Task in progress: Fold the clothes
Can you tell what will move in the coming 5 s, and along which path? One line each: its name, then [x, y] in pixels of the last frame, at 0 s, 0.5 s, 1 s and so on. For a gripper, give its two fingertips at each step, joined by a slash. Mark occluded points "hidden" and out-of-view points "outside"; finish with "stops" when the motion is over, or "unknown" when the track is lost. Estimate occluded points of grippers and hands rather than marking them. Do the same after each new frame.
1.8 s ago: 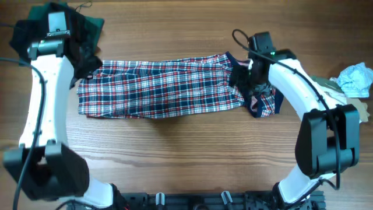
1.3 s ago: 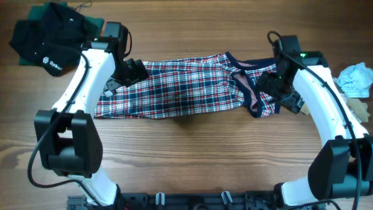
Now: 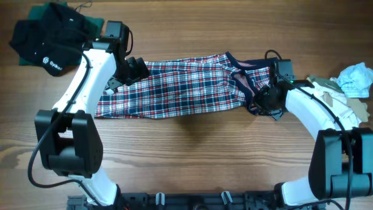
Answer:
robot's left gripper: [118, 89]/[144, 77] [118, 89]/[144, 78] [118, 89]/[144, 77] [118, 89]/[144, 77] [118, 89]/[144, 77] [132, 86]/[143, 81] [157, 99]/[164, 96] [158, 106]/[161, 105] [155, 114]/[158, 113] [143, 116]/[146, 115] [120, 118]/[124, 116]
robot's right gripper: [261, 106]/[261, 106] [264, 84]/[264, 84] [271, 72]/[271, 72] [280, 76]/[281, 77] [284, 76]/[298, 86] [244, 78]/[244, 78] [246, 88]/[246, 89] [258, 93]/[258, 93] [270, 92]/[271, 92] [276, 92]/[276, 92] [280, 93]/[283, 95]

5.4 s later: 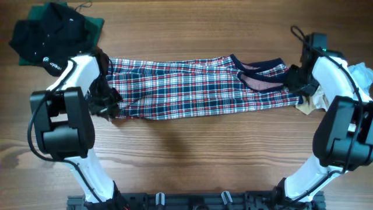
navy plaid sleeveless garment: [188, 88] [188, 88] [187, 87] [187, 87] [185, 86] [183, 86] [180, 86] stops
robot's left gripper: [109, 119]/[113, 117] [113, 88]/[123, 83] [146, 85]/[153, 82] [137, 83]/[145, 80] [129, 83]/[132, 82] [110, 84]/[116, 81] [93, 87]/[116, 76] [84, 85]/[110, 71] [98, 94]/[122, 79] stops
robot's right gripper: [288, 85]/[299, 90] [265, 61]/[268, 62] [229, 80]/[229, 80] [242, 77]/[243, 77] [245, 77]/[245, 77] [264, 70]/[264, 70] [261, 70]/[269, 71] [263, 53]/[291, 60] [256, 78]/[281, 88] [265, 81]/[289, 87] [263, 85]/[287, 89]

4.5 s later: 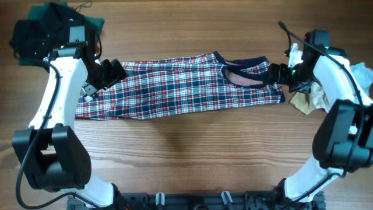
navy plaid sleeveless garment: [178, 87] [178, 87] [177, 87] [177, 87] [182, 87] [195, 88] [178, 89] stops
robot's right gripper: [264, 82]/[289, 88] [263, 85]/[286, 89] [259, 85]/[275, 87] [264, 88]/[265, 88] [276, 89]/[277, 89] [297, 76]/[298, 76] [241, 74]/[242, 74] [219, 88]/[227, 88] [210, 84]/[231, 84] [206, 77]/[231, 78] [207, 75]/[232, 76]

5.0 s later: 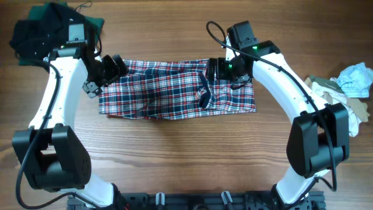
robot's left gripper: [103, 89]/[126, 73] [101, 84]/[124, 69] [97, 94]/[119, 80] [105, 96]/[126, 83] [119, 90]/[121, 89] [120, 93]/[120, 93] [107, 90]/[121, 82] [93, 96]/[117, 84] [92, 100]/[112, 84] [101, 95]/[118, 80] [134, 93]/[137, 91]
robot's right gripper: [207, 75]/[232, 76] [207, 75]/[232, 76] [207, 75]/[232, 76] [207, 75]/[232, 76] [207, 75]/[232, 77] [207, 75]/[232, 77] [211, 74]/[237, 75] [212, 76]/[238, 77] [213, 80]/[239, 80] stops

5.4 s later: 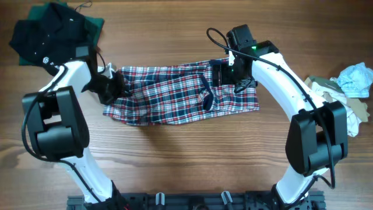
navy plaid sleeveless garment: [182, 93] [157, 93] [180, 92] [187, 91] [194, 90] [193, 92] [191, 93] stops
robot's left gripper: [129, 97]/[129, 97] [102, 90]/[102, 90] [152, 79]/[152, 79] [179, 63]/[180, 63] [193, 65]/[194, 64] [186, 65]/[187, 65] [188, 67]/[208, 66] [187, 67]/[208, 65] [124, 73]/[146, 65] [137, 87]/[159, 79] [136, 85]/[161, 77]
robot's right gripper: [214, 82]/[240, 82] [214, 81]/[240, 81] [231, 77]/[257, 81] [242, 77]/[268, 82] [242, 79]/[268, 84] [242, 78]/[268, 83] [242, 78]/[268, 83] [240, 79]/[266, 84] [217, 84]/[239, 87] [192, 101]/[216, 103] [191, 105]/[213, 108]

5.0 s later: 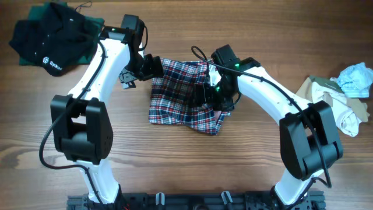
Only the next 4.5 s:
navy plaid sleeveless garment: [191, 94] [193, 92] [196, 89] [201, 85] [200, 86] [200, 86] [200, 87] [209, 80] [212, 78] [213, 78]
robot's left gripper: [136, 85]/[161, 77] [140, 86]/[164, 78] [140, 85]/[164, 77] [140, 85]/[165, 76] [141, 86]/[167, 78] [143, 86]/[168, 78] [143, 85]/[169, 78] [143, 85]/[169, 78] [145, 85]/[170, 77] [175, 93]/[198, 85]
robot's right gripper: [191, 105]/[213, 108] [204, 101]/[204, 101] [211, 89]/[211, 89] [219, 80]/[223, 81] [212, 79]/[234, 80] [207, 74]/[226, 70] [215, 76]/[215, 76] [224, 63]/[224, 63] [228, 62]/[254, 59] [243, 61]/[269, 65]

